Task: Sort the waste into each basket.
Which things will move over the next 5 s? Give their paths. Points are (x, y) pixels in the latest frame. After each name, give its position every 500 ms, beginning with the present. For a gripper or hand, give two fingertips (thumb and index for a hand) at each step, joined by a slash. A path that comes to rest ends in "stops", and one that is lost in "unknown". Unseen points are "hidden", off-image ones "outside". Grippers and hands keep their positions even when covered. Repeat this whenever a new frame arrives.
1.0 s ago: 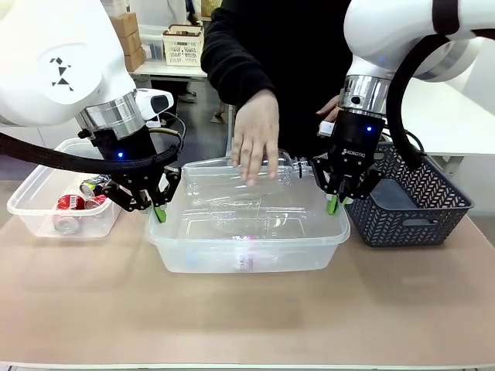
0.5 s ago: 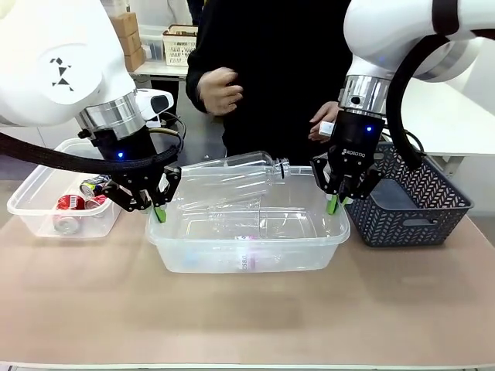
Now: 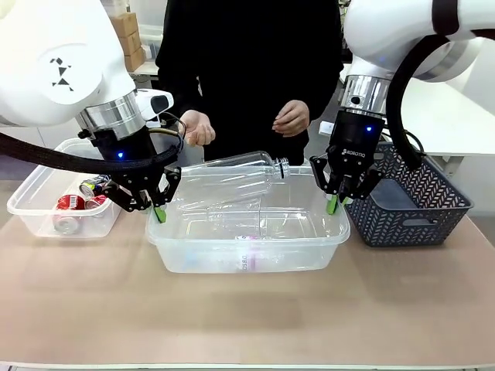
clear plastic bin for bottles: (248, 219) (243, 189) (240, 178) (242, 178) (244, 175) (245, 176) (244, 179) (244, 179) (246, 180) (238, 164) (195, 171)
large clear plastic bottle: (229, 182) (223, 161) (220, 154) (223, 155) (226, 154) (226, 155) (227, 158) (227, 158) (229, 158) (233, 140) (211, 148)
small bottle with pink label and blue cap: (234, 257) (234, 221) (235, 208) (244, 207) (248, 205) (251, 206) (251, 209) (251, 209) (252, 210) (231, 185) (178, 181)
clear ribbed plastic bottle: (244, 219) (241, 194) (239, 179) (244, 179) (247, 177) (248, 178) (248, 181) (248, 182) (249, 184) (235, 163) (196, 174)
hand on the left: (183, 135)/(200, 145) (176, 130)/(204, 163) (183, 132)/(203, 170) (186, 131)/(207, 168) (187, 131)/(210, 166) (188, 132)/(212, 166) (188, 133)/(212, 167) (189, 134)/(213, 168) (188, 137)/(214, 166) (187, 128)/(203, 151) (175, 131)/(183, 151)
hand on the right: (276, 118)/(274, 124) (300, 130)/(281, 169) (296, 134)/(274, 169) (299, 134)/(279, 170) (299, 132)/(281, 169) (298, 134)/(281, 170) (298, 137)/(281, 172) (299, 138)/(282, 172) (299, 141)/(283, 173) (293, 142)/(281, 178) (241, 174)/(234, 204)
robot's left gripper: (162, 219)/(159, 219) (168, 187)/(166, 187) (171, 179)/(168, 179) (170, 178)/(168, 179) (183, 171)/(169, 173) (193, 156)/(159, 161) (193, 155)/(154, 162) (194, 154)/(155, 161) (192, 126)/(151, 138) (120, 164)/(76, 180) (124, 170)/(79, 184)
robot's right gripper: (334, 213)/(331, 213) (317, 181)/(313, 181) (313, 172)/(310, 172) (314, 171)/(311, 170) (320, 161)/(305, 158) (337, 157)/(306, 143) (340, 161)/(306, 146) (340, 158)/(306, 143) (364, 147)/(330, 126) (465, 172)/(437, 138) (459, 179)/(428, 147)

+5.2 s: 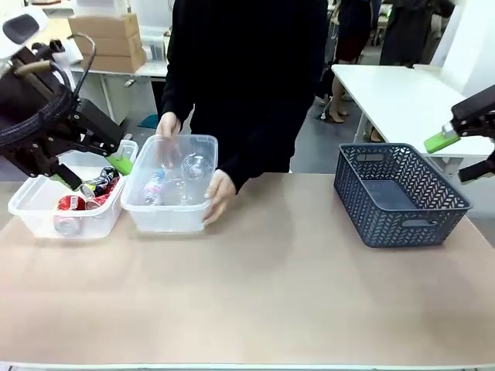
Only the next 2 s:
hand on the right: (208, 196)/(203, 219) (288, 177)/(291, 187) (313, 169)/(319, 175) (317, 170)/(323, 176) (329, 171)/(335, 177)

